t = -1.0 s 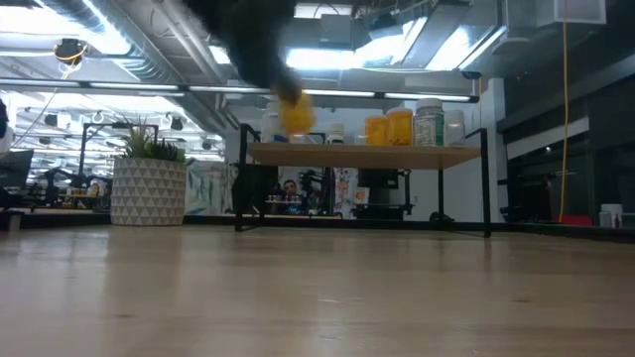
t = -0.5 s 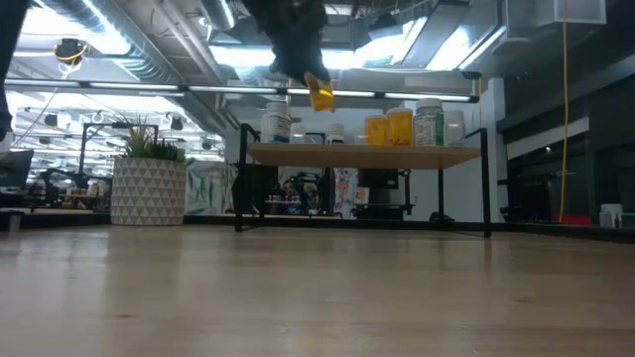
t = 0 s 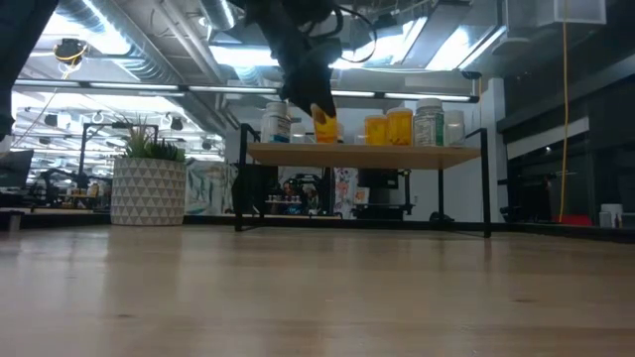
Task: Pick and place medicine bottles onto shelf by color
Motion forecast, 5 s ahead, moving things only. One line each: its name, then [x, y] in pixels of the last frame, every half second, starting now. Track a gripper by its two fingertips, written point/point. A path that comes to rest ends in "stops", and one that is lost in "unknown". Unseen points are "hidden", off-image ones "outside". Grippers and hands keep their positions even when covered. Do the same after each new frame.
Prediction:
robot's left gripper: [323, 119]/[330, 114] [319, 119]/[328, 117] [336, 76]/[349, 72] [269, 42]/[273, 29] [191, 53]/[191, 30] [184, 110]/[176, 87] [181, 118]/[166, 97] [178, 131]/[163, 114] stops
robot's right gripper: outside outside outside outside outside/[485, 12] [478, 42]/[460, 78] [486, 59]/[464, 88] [490, 92]/[468, 113] [490, 98]/[468, 116] [498, 88]/[476, 107] [520, 74]/[495, 93]

